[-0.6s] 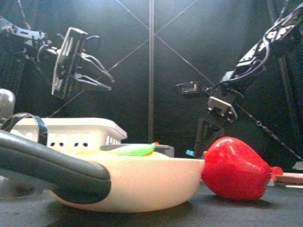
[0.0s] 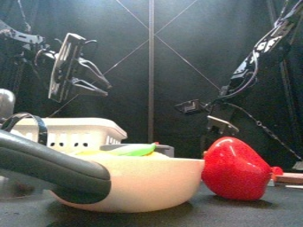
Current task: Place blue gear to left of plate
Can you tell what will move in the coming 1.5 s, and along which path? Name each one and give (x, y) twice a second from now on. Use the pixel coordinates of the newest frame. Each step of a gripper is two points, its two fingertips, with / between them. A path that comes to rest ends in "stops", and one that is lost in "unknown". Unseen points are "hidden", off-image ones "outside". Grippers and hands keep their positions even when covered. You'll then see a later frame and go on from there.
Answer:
right gripper: (205, 174)/(201, 171) (205, 175)/(200, 172) (204, 175)/(195, 171) (203, 173)/(194, 169)

